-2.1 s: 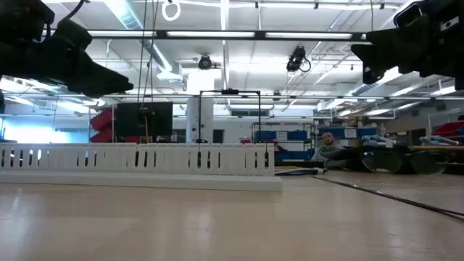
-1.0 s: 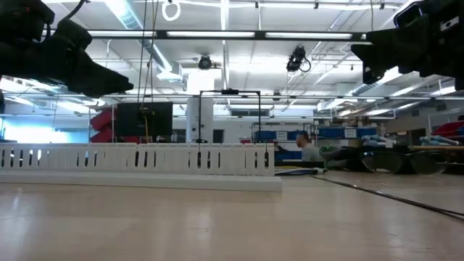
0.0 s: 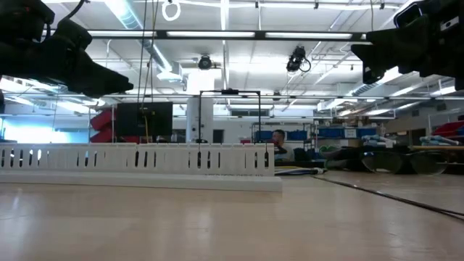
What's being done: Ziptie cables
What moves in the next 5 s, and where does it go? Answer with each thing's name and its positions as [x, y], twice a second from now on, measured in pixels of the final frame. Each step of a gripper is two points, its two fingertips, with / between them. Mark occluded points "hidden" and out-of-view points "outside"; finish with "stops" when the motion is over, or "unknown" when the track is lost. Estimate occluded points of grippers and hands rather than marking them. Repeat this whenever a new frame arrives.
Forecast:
robot's left gripper: [133, 87]/[128, 81] [135, 74]/[132, 72] [136, 66]/[133, 63] [135, 47]/[132, 37] [123, 35]/[127, 22] [121, 27]/[129, 18] [146, 51]/[152, 49] [152, 90]/[149, 85] [133, 134]/[125, 133] [203, 90]/[201, 87] [275, 123]/[280, 120]
robot's right gripper: [367, 34]/[352, 44] [367, 34]/[352, 44] [362, 35]/[349, 45] [354, 23]/[345, 32] outside [344, 2]/[338, 15] [308, 1]/[306, 13] [294, 41]/[290, 52] [297, 52]/[292, 64] [297, 60]/[293, 70] [322, 43]/[324, 52]

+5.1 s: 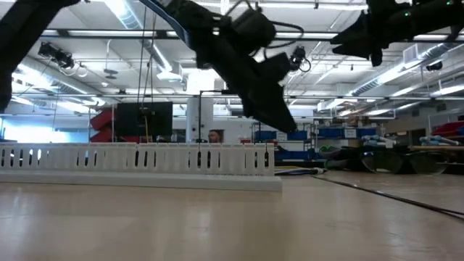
multicolored cable bundle: [261, 171] [261, 171] [261, 171] [264, 171] [270, 170] [294, 136] [317, 103] [366, 99] [365, 121] [296, 154] [267, 171]
robot's left gripper: [291, 133]/[297, 131] [311, 151]/[323, 152] [309, 162]/[321, 164] [307, 176]/[320, 180] [317, 180]/[318, 180] [326, 141]/[326, 141] [352, 43]/[352, 43] outside outside [251, 0]/[251, 0] [208, 72]/[209, 61]
robot's right gripper: [330, 40]/[331, 48] [334, 39]/[335, 46] [341, 22]/[342, 29] [343, 15]/[344, 23] [343, 17]/[344, 23] [356, 11]/[358, 16] [373, 5]/[374, 11] outside/[380, 4] outside/[378, 3] outside/[378, 7] [378, 4]/[378, 10]

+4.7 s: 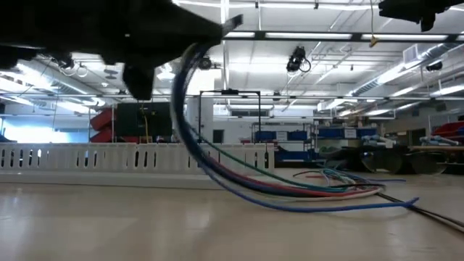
multicolored cable bundle: [268, 167] [266, 173] [264, 180] [262, 186] [262, 186] [262, 186] [258, 187] [249, 188] [245, 187] stops
white slotted cable duct: [133, 159] [133, 159] [133, 159] [133, 159] [133, 159] [133, 159] [133, 159] [133, 159] [133, 159] [133, 159] [144, 157]
robot's left gripper: [220, 37]/[220, 37] [207, 77]/[210, 57] [189, 5]/outside [190, 39]/[186, 27] [168, 128]/[161, 129] [160, 141]/[159, 141] [137, 157]/[137, 157] [87, 177]/[87, 177] [149, 92]/[149, 92] [163, 128]/[159, 130] [161, 153]/[155, 157]
robot's right gripper: [378, 4]/[378, 10] [378, 3]/[378, 11] [378, 4]/[378, 11] [373, 29]/[368, 39] [340, 22]/[335, 32] [332, 22]/[328, 28] [331, 21]/[328, 28] [332, 21]/[329, 27] [332, 14]/[328, 21] [337, 6]/[331, 15] outside/[336, 10]

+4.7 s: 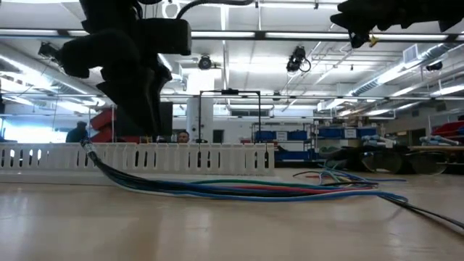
white slotted cable duct: [133, 159] [152, 157] [172, 154] [199, 149] [211, 160] stops
robot's left gripper: [160, 133]/[154, 135] [168, 166]/[163, 171] [211, 161]/[211, 161] [239, 148]/[239, 148] [245, 147]/[246, 148] [250, 113]/[247, 113] [193, 79]/[190, 78] [165, 52]/[157, 36] [174, 68]/[169, 56] stops
robot's right gripper: [338, 4]/[331, 14] outside/[341, 5] outside/[348, 3] outside/[351, 7] outside/[350, 9] [367, 23]/[358, 35] [367, 44]/[358, 56] [372, 48]/[360, 66] [327, 37]/[321, 61] [348, 76]/[357, 101] [397, 132]/[410, 152]

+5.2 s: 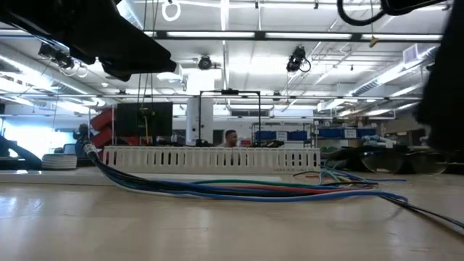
robot's left gripper: [175, 66]/[170, 56] [177, 67]/[171, 57] [177, 67]/[171, 58] [177, 67]/[171, 59] [177, 67]/[171, 59] [177, 67]/[171, 59] [177, 67]/[171, 59] [179, 57]/[173, 48] [181, 49]/[174, 39] [184, 42]/[178, 31] [183, 54]/[182, 49]
robot's right gripper: [444, 133]/[449, 156] outside outside outside/[462, 213] outside/[462, 216] outside [420, 96]/[420, 96] outside [431, 21]/[426, 23] [424, 70]/[409, 71] outside/[388, 104]

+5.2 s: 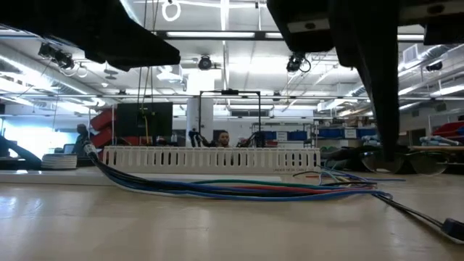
black zip tie: [405, 208] [405, 208] [405, 208] [405, 208] [390, 206] [387, 205] [387, 205] [387, 205] [387, 205] [382, 205] [365, 202]
robot's right gripper: outside/[397, 164] outside/[419, 212] outside/[433, 221] outside/[439, 249] [401, 200]/[401, 200] [386, 103]/[384, 103] [443, 162]/[371, 157] [441, 206]/[365, 192] [439, 241]/[388, 227] [404, 234]/[402, 234] [357, 157]/[357, 157]

